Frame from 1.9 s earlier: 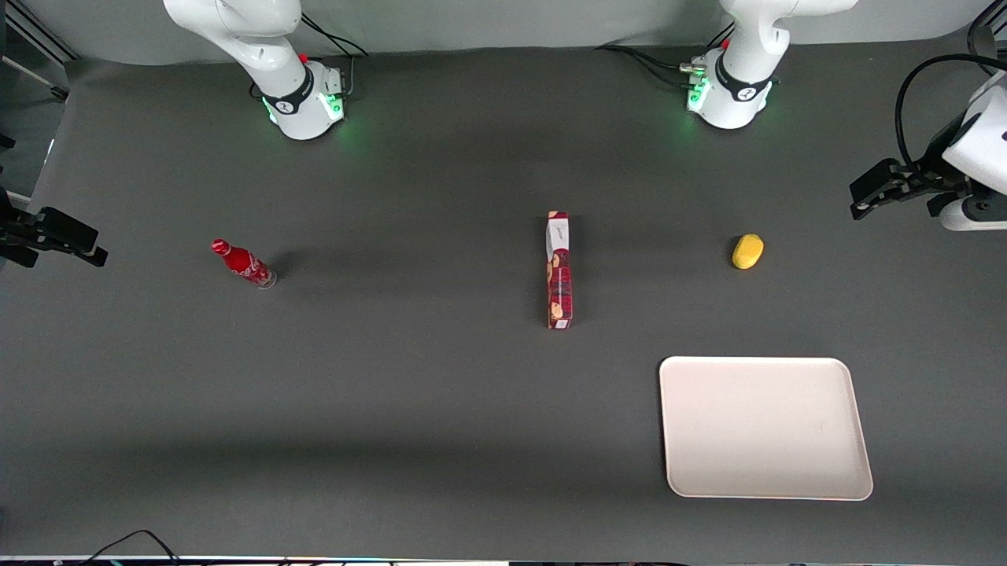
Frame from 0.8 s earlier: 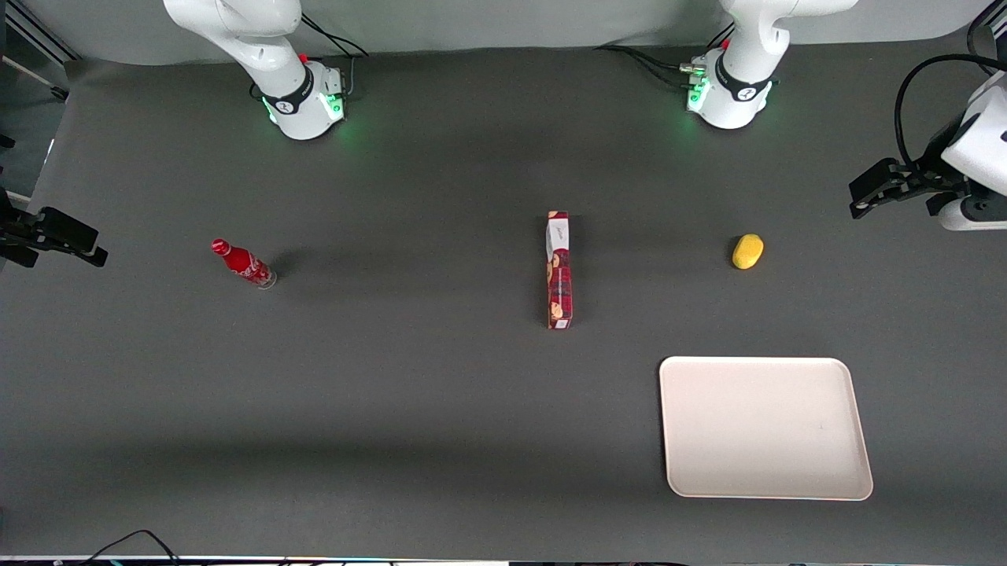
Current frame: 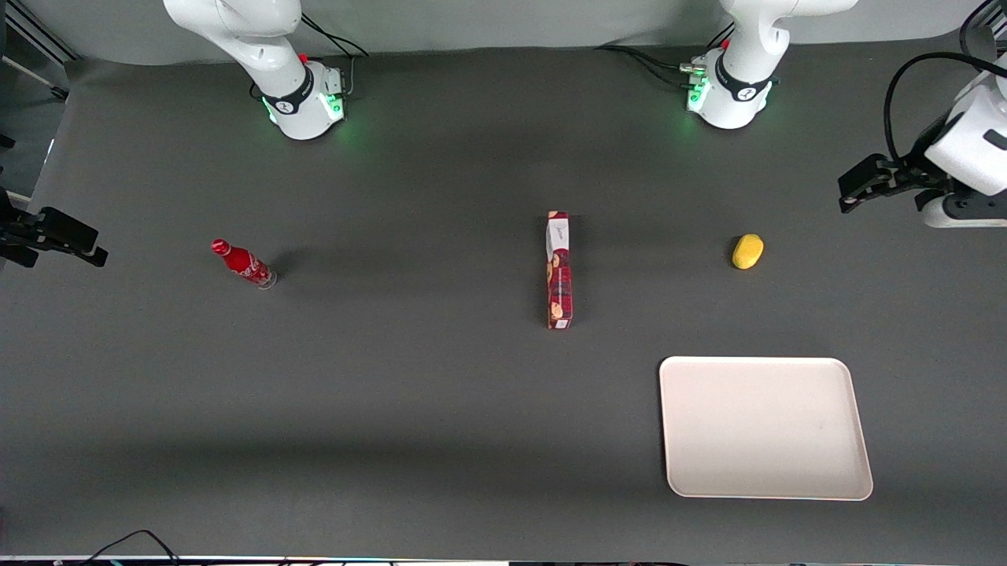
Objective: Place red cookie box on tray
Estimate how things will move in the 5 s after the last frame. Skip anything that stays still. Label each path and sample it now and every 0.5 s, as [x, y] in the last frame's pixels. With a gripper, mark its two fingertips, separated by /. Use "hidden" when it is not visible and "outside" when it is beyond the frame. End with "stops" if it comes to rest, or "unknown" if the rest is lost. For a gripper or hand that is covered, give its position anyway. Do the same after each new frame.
red cookie box: [559, 269] [559, 269] [559, 269] [559, 269] [559, 269] [559, 269] [559, 269] [560, 270] [573, 280] [601, 279] [639, 252]
gripper: [840, 207]/[910, 206] [720, 193]/[783, 188] [604, 213]/[661, 208] [574, 245]/[623, 240] [553, 265]/[597, 260] [545, 272]/[587, 265] [537, 263]/[577, 258] [542, 264]/[565, 261] [554, 274]/[562, 273] [586, 267]/[592, 266] [624, 225]/[633, 224]

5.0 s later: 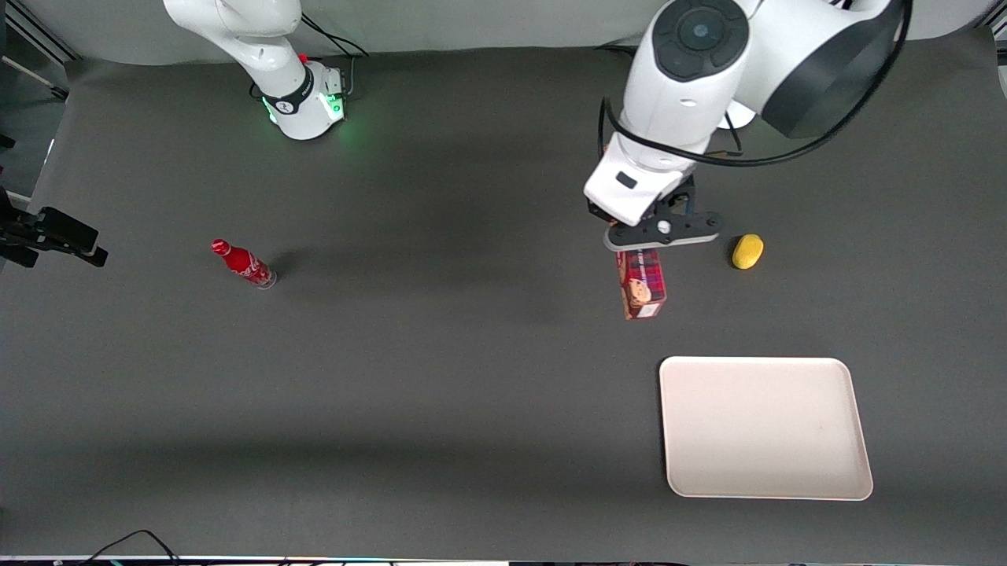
red cookie box: [636, 250] [734, 314] [832, 378] [858, 406] [848, 410] [841, 412] stops
gripper: [623, 224]/[631, 223] [747, 284]/[756, 283] [843, 363]/[852, 363] [844, 404]/[852, 404] [835, 399]/[842, 399] [825, 404]/[832, 404] [814, 404]/[843, 405] [810, 407]/[857, 408] [842, 394]/[896, 393] [846, 306]/[904, 301] [829, 223]/[890, 218]

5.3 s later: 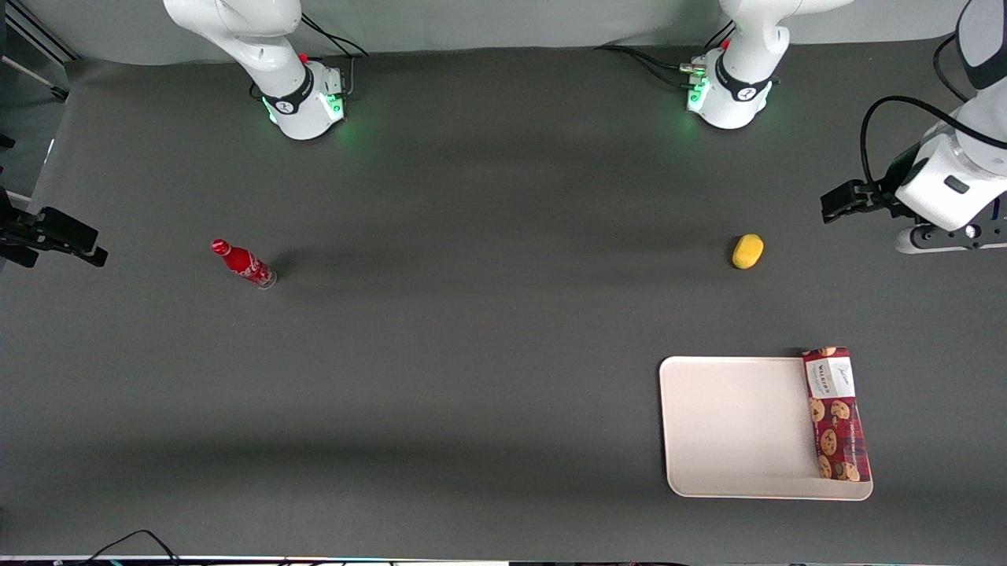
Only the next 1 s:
gripper: [825, 217]/[887, 212] [834, 199]/[900, 193] [835, 201]/[900, 194]

